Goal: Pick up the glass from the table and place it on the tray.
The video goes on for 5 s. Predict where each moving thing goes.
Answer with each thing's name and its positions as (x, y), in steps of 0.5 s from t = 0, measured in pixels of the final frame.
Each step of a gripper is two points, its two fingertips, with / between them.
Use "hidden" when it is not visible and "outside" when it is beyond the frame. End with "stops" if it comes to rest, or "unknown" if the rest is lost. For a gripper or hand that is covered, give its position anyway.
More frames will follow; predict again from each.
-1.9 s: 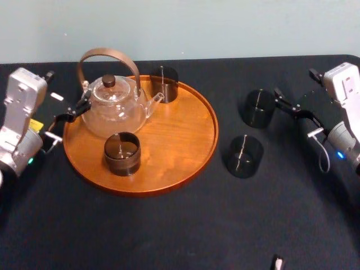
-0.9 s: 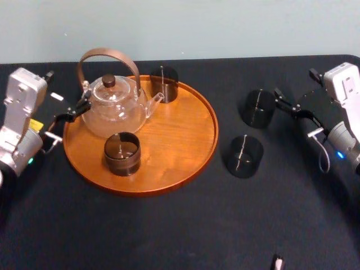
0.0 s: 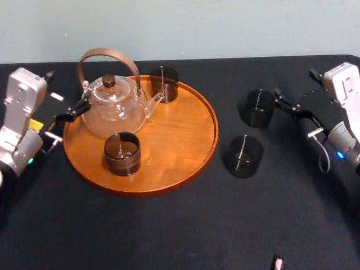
robot's right gripper: (278, 86)/(311, 69) (278, 86)/(311, 69) (273, 87)/(306, 69) (257, 102)/(289, 82) (240, 121)/(271, 99) (232, 131)/(262, 109) (233, 137)/(263, 115) (233, 149)/(263, 127) (236, 162)/(266, 141) (241, 166)/(271, 147) (243, 166)/(272, 149)

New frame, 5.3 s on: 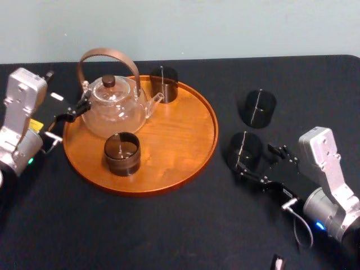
dark tinted glass: (245, 152) (241, 150) (237, 149) (236, 148) (232, 144) (225, 137) (196, 133) (181, 138) (166, 144) (166, 146) (166, 148)
robot's right gripper: (240, 160)/(268, 143) (224, 153)/(251, 136) (219, 152)/(244, 135) (220, 151)/(244, 135) (221, 148)/(245, 132) (208, 141)/(232, 123) (179, 139)/(202, 119) (161, 142)/(183, 121) (151, 150)/(171, 129) (151, 153)/(171, 132) (152, 154)/(172, 134)

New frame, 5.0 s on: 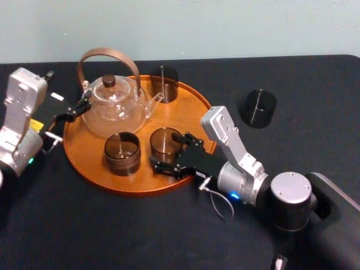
robot's right gripper: (152, 154)/(172, 134) (151, 155)/(174, 133) (153, 158)/(176, 136) (166, 161)/(189, 139) (219, 139)/(247, 121) (264, 124)/(295, 111) (264, 119)/(294, 107) (255, 114)/(284, 102) (249, 112)/(277, 100) (249, 107)/(276, 96) (245, 105)/(272, 94)

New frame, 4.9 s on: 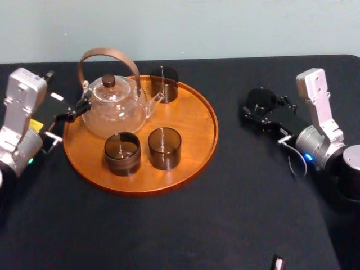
dark tinted glass: (260, 106) (261, 106) (261, 106) (258, 103) (251, 98) (229, 89) (209, 92) (195, 99) (189, 107) (188, 110) (187, 111)
robot's right gripper: (246, 106)/(272, 94) (246, 105)/(272, 94) (247, 105)/(271, 94) (247, 105)/(271, 94) (238, 99)/(262, 86) (216, 92)/(240, 76) (193, 94)/(215, 77) (180, 101)/(202, 84) (175, 110)/(196, 94) (175, 112)/(195, 96) (174, 113)/(197, 95)

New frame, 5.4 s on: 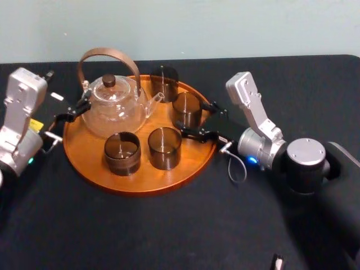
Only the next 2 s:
robot's right gripper: (179, 120)/(201, 102) (196, 125)/(220, 107) (245, 100)/(274, 86) (272, 92)/(304, 81) (269, 93)/(301, 81)

